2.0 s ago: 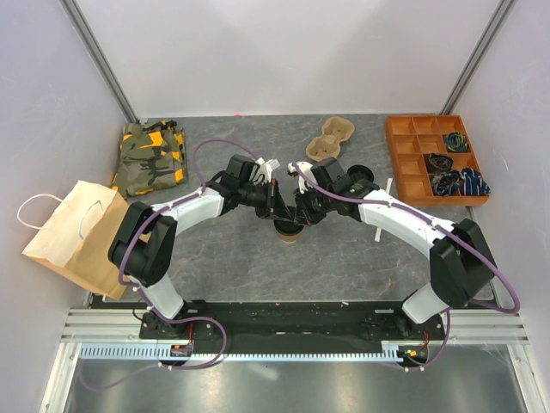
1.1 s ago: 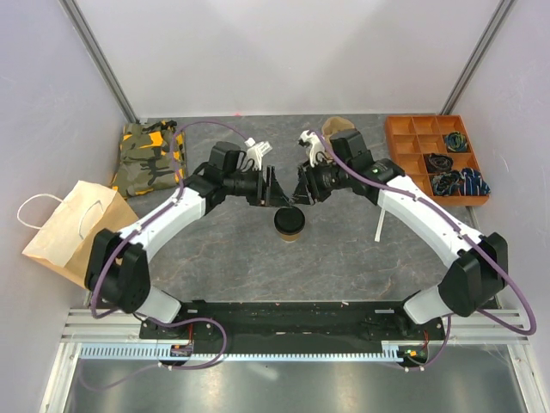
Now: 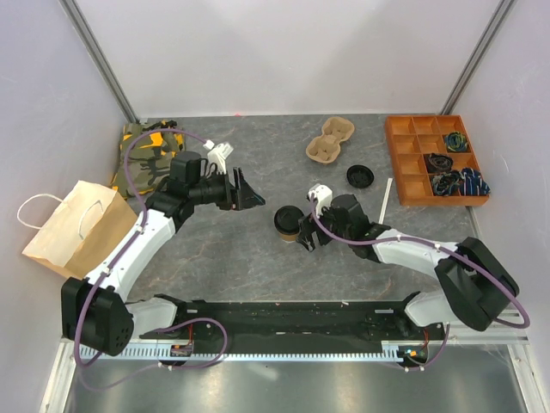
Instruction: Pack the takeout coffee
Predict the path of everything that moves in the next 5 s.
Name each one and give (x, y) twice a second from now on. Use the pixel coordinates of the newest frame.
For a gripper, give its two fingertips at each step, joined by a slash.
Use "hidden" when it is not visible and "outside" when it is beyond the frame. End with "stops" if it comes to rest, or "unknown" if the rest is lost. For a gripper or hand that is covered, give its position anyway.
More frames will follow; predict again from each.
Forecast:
paper coffee cup with black lid: (290, 225) (282, 213) (270, 192) (267, 184) (265, 180) (265, 180) (265, 180) (265, 180) (266, 167) (267, 152) (266, 146)
robot's left gripper: (251, 200)/(264, 201) (243, 199)/(256, 198) (238, 197)/(251, 194) (235, 198)/(246, 194) (246, 222)/(251, 217) (271, 213)/(272, 210) (273, 204)/(274, 202) (275, 199)/(276, 196) (277, 190)/(278, 186) (275, 169)/(275, 167) (274, 164)/(275, 160)
robot's right gripper: (296, 239)/(312, 225) (287, 228)/(300, 217) (273, 208)/(287, 200) (264, 196)/(277, 189) (268, 202)/(284, 195) (294, 193)/(310, 191) (295, 195)/(311, 193) (294, 195)/(310, 194) (295, 195)/(311, 195) (303, 185)/(320, 186) (309, 174)/(326, 175)

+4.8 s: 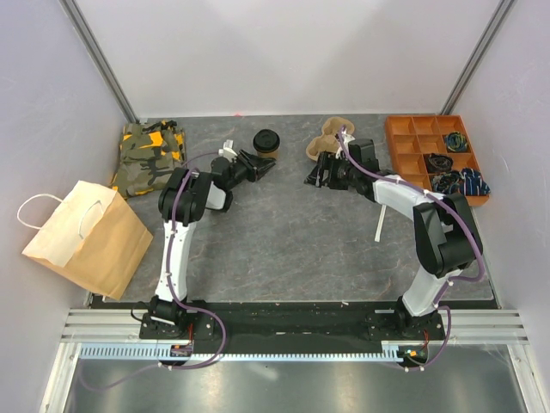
cardboard cup carrier: (330, 140) (330, 140) (330, 140) (329, 140) (329, 141) (326, 152) (319, 216) (336, 237) stops
brown paper bag: (88, 238) (88, 238) (88, 238) (88, 238) (88, 238) (88, 238) (88, 238) (88, 238) (88, 238) (98, 234) (147, 213)
robot's left gripper: (275, 162)/(275, 159) (271, 175)/(273, 167) (268, 182)/(271, 176) (267, 183)/(270, 177) (263, 177)/(267, 171) (257, 171)/(264, 170) (181, 156)/(202, 161) (114, 166)/(145, 170) (96, 190)/(126, 196) (123, 201)/(124, 201) (209, 182)/(209, 182)
robot's right gripper: (306, 181)/(323, 183) (322, 142)/(342, 143) (334, 129)/(354, 131) (342, 125)/(356, 130) (341, 135)/(346, 137) (331, 130)/(331, 130) (304, 198)/(304, 198) (320, 230)/(320, 230) (320, 233)/(320, 233) stops

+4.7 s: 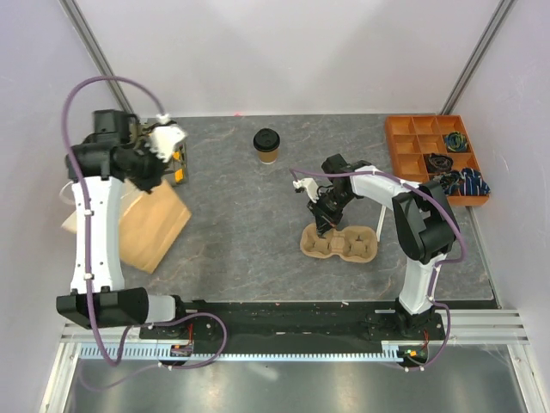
cardboard cup carrier: (339, 243) (336, 240) (333, 237) (329, 236) (328, 236) (326, 237) (322, 236) (314, 233) (314, 232) (316, 232) (319, 232)
brown paper bag: (127, 214) (162, 211) (198, 208) (198, 208) (198, 208) (199, 207) (203, 204) (207, 201) (208, 200) (211, 200) (213, 205)
robot's left gripper: (161, 182)/(161, 182) (233, 204)/(233, 204) (231, 176)/(239, 201) (136, 170)/(171, 176) (133, 206)/(155, 191) (144, 208)/(158, 196) (163, 202)/(163, 202) (165, 197)/(165, 197) (170, 196)/(170, 196) (172, 198)/(172, 198) (172, 200)/(172, 200)
robot's right gripper: (319, 234)/(319, 234) (319, 235)/(319, 235) (314, 229)/(314, 229) (310, 228)/(310, 228) (310, 228)/(310, 228) (307, 229)/(307, 229) (304, 230)/(304, 230) (294, 230)/(294, 230) (293, 229)/(294, 228) (295, 223)/(302, 212) (332, 227)/(344, 224)

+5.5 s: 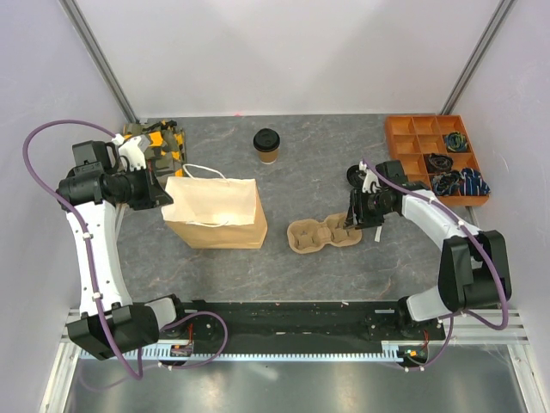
cardboard cup carrier: (324, 233) (324, 233) (324, 233) (322, 223) (320, 172) (316, 160) (308, 174) (307, 164) (315, 180) (322, 187) (325, 184)
brown paper bag: (215, 213) (212, 208) (212, 209) (213, 210) (216, 211) (231, 206) (258, 210) (271, 214) (271, 214) stops
robot's left gripper: (172, 200)/(172, 200) (170, 197)/(170, 197) (170, 197)/(170, 197) (171, 198)/(171, 198) (173, 199)/(173, 199) (190, 194)/(190, 194) (214, 195)/(214, 195) (227, 202)/(227, 202) (230, 206)/(230, 206) stops
robot's right gripper: (344, 227)/(354, 227) (349, 222)/(359, 221) (351, 227)/(360, 226) (353, 229)/(353, 229) (356, 173)/(356, 173) (360, 157)/(360, 157) (349, 178)/(349, 178) (353, 160)/(353, 160) (355, 178)/(355, 178) (365, 183)/(365, 183) (369, 179)/(369, 179)

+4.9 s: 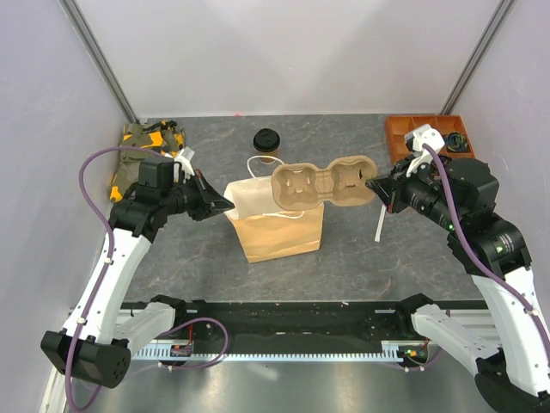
cardboard cup carrier: (324, 183) (326, 187) (321, 197) (318, 191) (315, 184) (313, 177) (311, 180) (309, 183) (308, 188) (308, 193) (308, 196)
brown paper bag: (275, 216) (276, 216) (282, 215) (292, 209) (301, 203) (309, 197) (311, 198) stops
robot's left gripper: (233, 205)/(233, 205) (232, 207)/(232, 207) (241, 203)/(241, 203) (265, 190)/(265, 190) (271, 183)/(271, 183) (270, 187)/(270, 187) stops
robot's right gripper: (368, 180)/(368, 180) (367, 183)/(367, 183) (360, 190)/(360, 190) (357, 166)/(357, 166) (352, 172)/(352, 172) (353, 169)/(353, 169) (345, 173)/(345, 173) (339, 174)/(339, 174) (332, 184)/(332, 184) (330, 189)/(330, 189) (329, 192)/(329, 192)

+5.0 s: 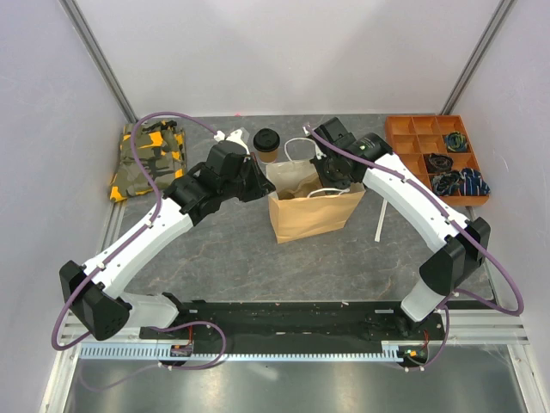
cardboard cup carrier: (308, 196) hidden hidden hidden hidden hidden hidden hidden hidden hidden (309, 237)
brown paper bag: (313, 200) (311, 200) (309, 200) (308, 200) (308, 200) (309, 200) (309, 200) (309, 200) (314, 208) (314, 215) (311, 230)
robot's left gripper: (274, 187)/(274, 187) (274, 186)/(274, 186) (275, 190)/(275, 190) (276, 189)/(276, 189) (274, 188)/(274, 188) (273, 188)/(273, 188) (273, 187)/(273, 187) (272, 190)/(272, 190) (273, 196)/(273, 196) (274, 199)/(274, 199) (269, 214)/(269, 214)
robot's right gripper: (329, 191)/(329, 191) (329, 197)/(329, 197) (329, 203)/(329, 203) (328, 207)/(329, 207) (316, 207)/(333, 202) (311, 203)/(333, 197) (308, 193)/(331, 186) (310, 181)/(333, 172) (317, 169)/(322, 166) (322, 188)/(322, 188) (315, 169)/(328, 144)

